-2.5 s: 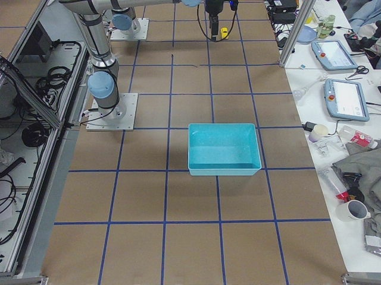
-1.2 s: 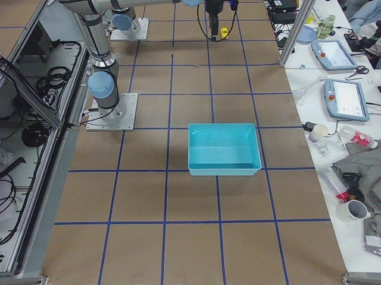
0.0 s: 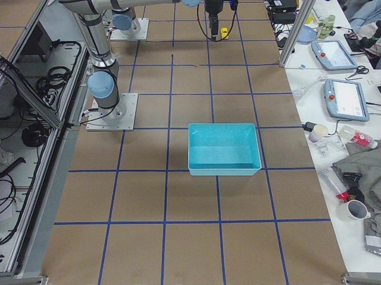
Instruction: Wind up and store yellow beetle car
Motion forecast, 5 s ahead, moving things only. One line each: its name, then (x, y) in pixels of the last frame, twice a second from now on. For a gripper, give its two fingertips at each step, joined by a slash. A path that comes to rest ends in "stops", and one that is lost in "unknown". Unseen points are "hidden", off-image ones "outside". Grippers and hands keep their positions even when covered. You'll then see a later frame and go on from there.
robot's left gripper: outside outside outside outside (214, 2)/(226, 6) (219, 14)/(232, 15) (220, 24)/(232, 24) (219, 29)/(231, 30) (218, 32)/(230, 33) (223, 32)/(229, 32) (225, 30)/(231, 30)

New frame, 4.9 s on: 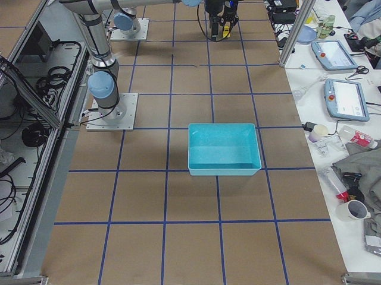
robot's left gripper: (225, 31)/(230, 31) (226, 33)/(232, 33) (223, 36)/(229, 37) (222, 37)/(228, 37) (223, 35)/(228, 35) (223, 33)/(228, 33) (222, 31)/(228, 31) (222, 29)/(228, 29) (222, 27)/(227, 27) (222, 26)/(228, 27) (221, 21)/(232, 22)

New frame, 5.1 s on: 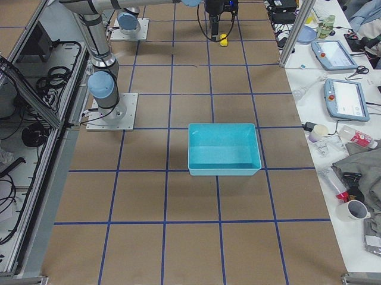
yellow beetle toy car: (224, 40) (226, 79) (227, 109) (228, 120) (228, 123) stops
robot's left gripper: (221, 20)/(233, 21) (222, 3)/(233, 6) outside outside outside outside outside outside outside outside outside
robot's right gripper: (213, 29)/(214, 41) (213, 29)/(214, 40) (213, 29)/(214, 40) (213, 29)/(214, 40) (213, 30)/(214, 41) (213, 33)/(216, 45) (213, 44)/(218, 54) (211, 68)/(224, 76) (212, 97)/(228, 98) (221, 116)/(236, 114) (224, 121)/(238, 119)

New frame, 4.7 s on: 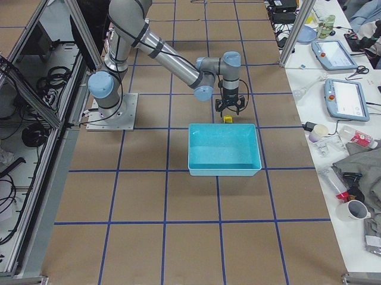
yellow beetle toy car: (228, 123) (229, 123) (230, 123) (233, 121) (237, 118) (231, 142) (227, 150) (225, 152) stops
robot's right gripper: (223, 118)/(238, 116) (224, 122)/(237, 120) (226, 122)/(234, 121) (228, 111)/(236, 110) (232, 115)/(241, 114) (226, 140)/(235, 140) (222, 148)/(231, 148) (221, 126)/(239, 128) (223, 84)/(239, 92) (221, 46)/(228, 58) (220, 34)/(221, 45)

